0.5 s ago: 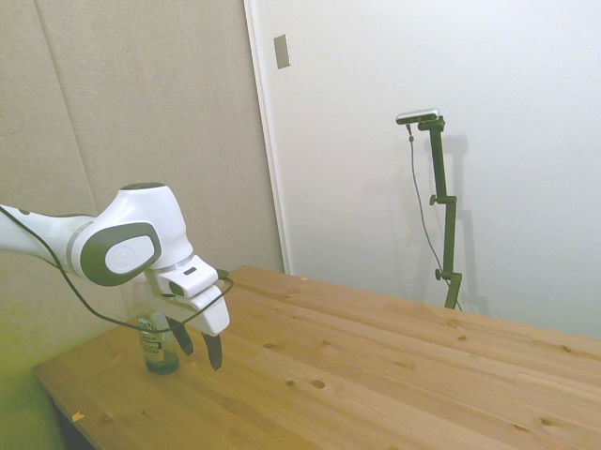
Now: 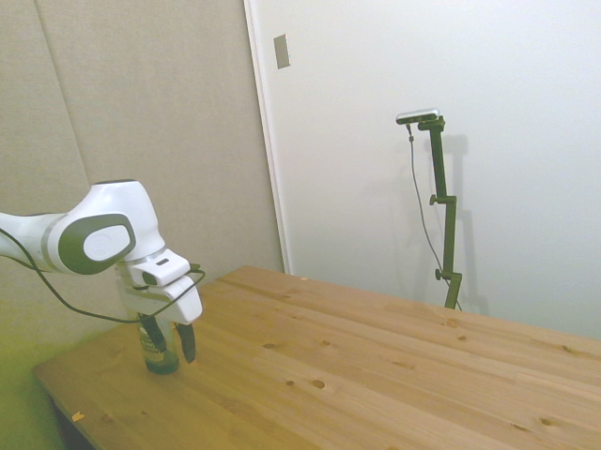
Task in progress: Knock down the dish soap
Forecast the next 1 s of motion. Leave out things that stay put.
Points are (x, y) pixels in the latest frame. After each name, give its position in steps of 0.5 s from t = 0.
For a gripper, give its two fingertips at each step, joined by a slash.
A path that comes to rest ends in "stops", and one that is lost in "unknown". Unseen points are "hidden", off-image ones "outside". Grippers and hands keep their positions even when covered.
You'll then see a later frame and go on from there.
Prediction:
gripper: (191, 356)/(165, 347) (147, 348)/(122, 343) (133, 331)/(121, 327)

